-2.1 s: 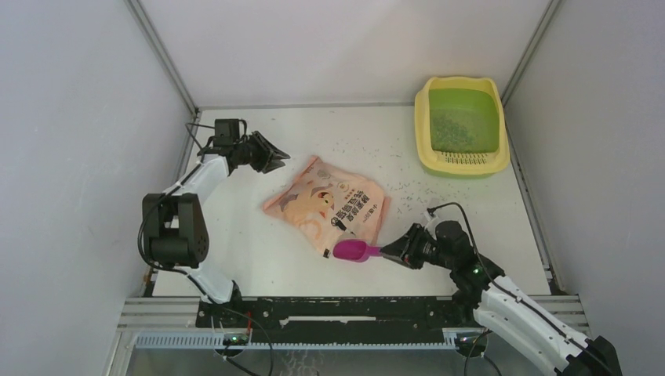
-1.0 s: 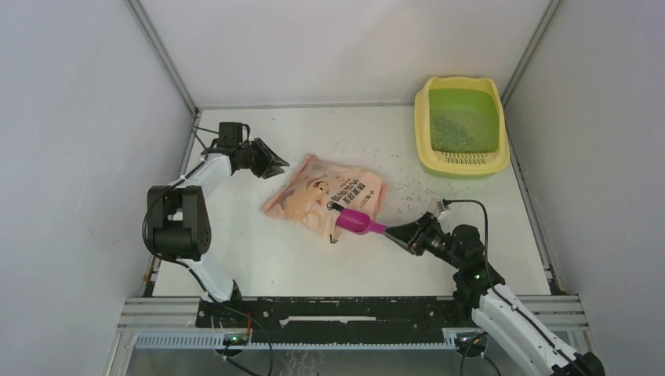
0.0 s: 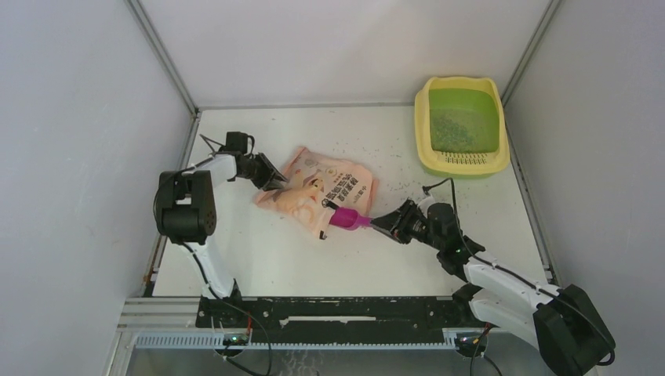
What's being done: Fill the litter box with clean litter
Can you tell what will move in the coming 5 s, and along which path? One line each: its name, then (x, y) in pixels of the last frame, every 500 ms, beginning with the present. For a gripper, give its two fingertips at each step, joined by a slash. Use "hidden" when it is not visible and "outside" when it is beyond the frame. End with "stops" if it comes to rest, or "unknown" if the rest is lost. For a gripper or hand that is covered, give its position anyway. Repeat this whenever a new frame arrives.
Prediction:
pink litter bag: (320, 190) (320, 190) (319, 188) (318, 184) (316, 183) (313, 179) (314, 178) (316, 189) (324, 201) (333, 210) (343, 216)
magenta plastic scoop: (353, 219) (349, 218) (342, 210) (330, 196) (325, 191) hidden hidden hidden (334, 211) (346, 221) (358, 231)
robot's left gripper: (283, 186)/(287, 181) (282, 171)/(285, 166) (275, 154)/(279, 150) (273, 172)/(277, 169) (286, 175)/(289, 173) (291, 177)/(294, 176) (293, 182)/(296, 181) (298, 176)/(301, 175) (299, 182)/(301, 180) stops
robot's right gripper: (371, 222)/(373, 225) (367, 225)/(369, 228) (356, 211)/(358, 213) (348, 205)/(351, 207) (338, 191)/(342, 194) (323, 184)/(327, 187) (322, 180)/(324, 182) (332, 194)/(333, 197) (350, 204)/(350, 207) (364, 216)/(366, 218) (384, 226)/(384, 229)

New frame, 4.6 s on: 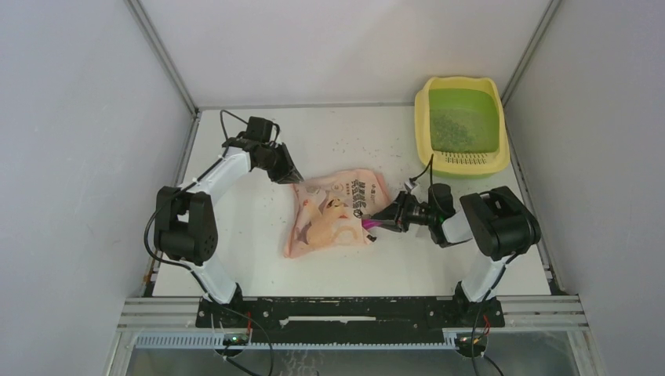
pink litter bag: (336, 212) (346, 217) (351, 219) (327, 209) (318, 206) (326, 208) (327, 207) (333, 210) (338, 211) (332, 211) (316, 208)
magenta plastic scoop: (348, 224) (362, 234) (366, 233) hidden hidden (342, 219) (345, 216) (359, 218) (372, 221) (368, 220) (353, 217)
robot's left gripper: (300, 181)/(302, 180) (302, 182)/(304, 181) (320, 188)/(322, 187) (310, 194)/(312, 193) (292, 186)/(294, 184) (294, 190)/(296, 189) (306, 197)/(308, 196) (308, 203)/(310, 202) (309, 203)/(311, 202) (297, 199)/(299, 198) (277, 193)/(279, 192)
robot's right gripper: (371, 217)/(372, 220) (385, 228)/(385, 231) (390, 227)/(390, 230) (354, 212)/(355, 215) (329, 203)/(330, 206) (362, 214)/(362, 217) (366, 210)/(366, 214) (380, 214)/(381, 217) (395, 217)/(396, 221) (382, 219)/(382, 222) (358, 206)/(358, 208)

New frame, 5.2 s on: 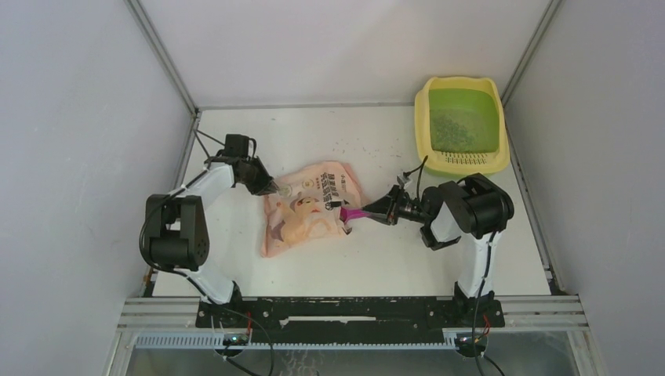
magenta plastic scoop: (345, 215) (337, 207) (335, 206) (343, 214) (352, 216) (363, 215) (379, 205) (426, 152) (474, 133) (472, 116) (478, 124)
robot's left gripper: (276, 190)/(278, 189) (276, 189)/(278, 187) (278, 194)/(280, 192) (280, 192)/(282, 191) (283, 193)/(284, 192) (282, 195)/(284, 194) (283, 191)/(285, 190) (295, 193)/(297, 192) (302, 189)/(311, 186) (299, 178)/(323, 171) (298, 185)/(321, 179)
robot's right gripper: (362, 207)/(362, 210) (362, 201)/(362, 204) (340, 193)/(340, 195) (354, 204)/(354, 207) (370, 216)/(370, 219) (390, 217)/(390, 220) (401, 204)/(400, 207) (455, 153)/(453, 157) (501, 143)/(498, 147) (499, 112)/(500, 117) (473, 121)/(478, 125)

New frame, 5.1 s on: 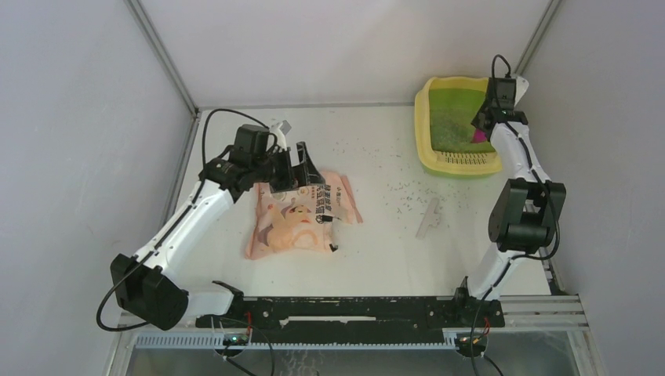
magenta plastic scoop: (481, 129) (489, 104) (466, 178) (467, 213) (462, 207) (453, 201) (446, 198) (442, 201) (439, 206) stops
robot's left gripper: (300, 186)/(324, 181) (296, 188)/(321, 183) (288, 199)/(313, 194) (288, 202)/(312, 195) (288, 207)/(312, 201) (289, 207)/(312, 200) (289, 207)/(312, 200) (289, 208)/(313, 201) (290, 209)/(314, 202) (288, 210)/(312, 203) (279, 216)/(303, 208)
robot's right gripper: (481, 123)/(487, 126) (490, 101)/(496, 104) (473, 179)/(479, 183) (473, 215)/(475, 220) (471, 209)/(472, 214) (466, 197)/(467, 202) (461, 199)/(469, 216) (461, 203)/(472, 220) (453, 195)/(464, 211) (367, 175)/(384, 182) (350, 179)/(366, 182)

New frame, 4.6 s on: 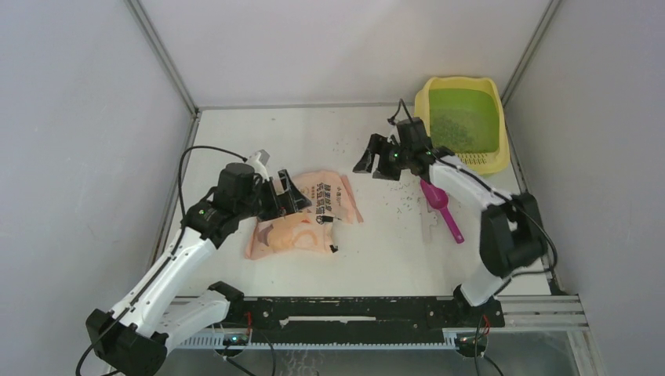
pink litter bag: (301, 214) (300, 213) (297, 214) (286, 214) (299, 181) (309, 181) (328, 171) (341, 175) (324, 201) stops
robot's left gripper: (286, 209)/(309, 202) (278, 217)/(302, 210) (277, 217)/(302, 209) (277, 217)/(301, 209) (272, 218)/(296, 209) (265, 216)/(289, 209) (262, 225)/(284, 218) (260, 228)/(283, 220) (269, 239)/(293, 227) (274, 235)/(298, 223) (286, 227)/(308, 215)
robot's right gripper: (356, 170)/(373, 175) (348, 185)/(363, 188) (328, 197)/(340, 200) (329, 198)/(329, 198) (326, 139)/(326, 139) (335, 134)/(335, 134) (328, 125)/(328, 125) (341, 119)/(341, 119) (315, 168)/(316, 169) (358, 170)/(364, 172) (333, 234)/(339, 235)

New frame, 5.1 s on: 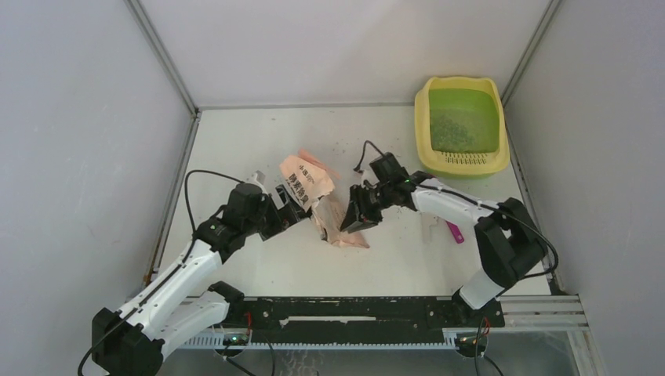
pink litter bag: (320, 199) (319, 199) (319, 198) (317, 197) (318, 193) (331, 186) (333, 179) (334, 189) (316, 205) (319, 202) (336, 193)
robot's left gripper: (286, 226)/(308, 214) (286, 224)/(307, 211) (286, 225)/(308, 213) (285, 228)/(307, 215) (285, 228)/(308, 216) (285, 228)/(308, 216) (285, 228)/(308, 216) (290, 228)/(311, 214) (297, 245)/(316, 231) (305, 239)/(322, 225) (314, 220)/(329, 206)
robot's right gripper: (342, 229)/(348, 230) (345, 241)/(350, 237) (346, 242)/(353, 233) (333, 256)/(345, 231) (336, 244)/(340, 236) (346, 231)/(346, 231) (363, 212)/(363, 212) (354, 224)/(358, 220) (384, 204)/(388, 203) (335, 235)/(338, 234) (351, 210)/(356, 209)

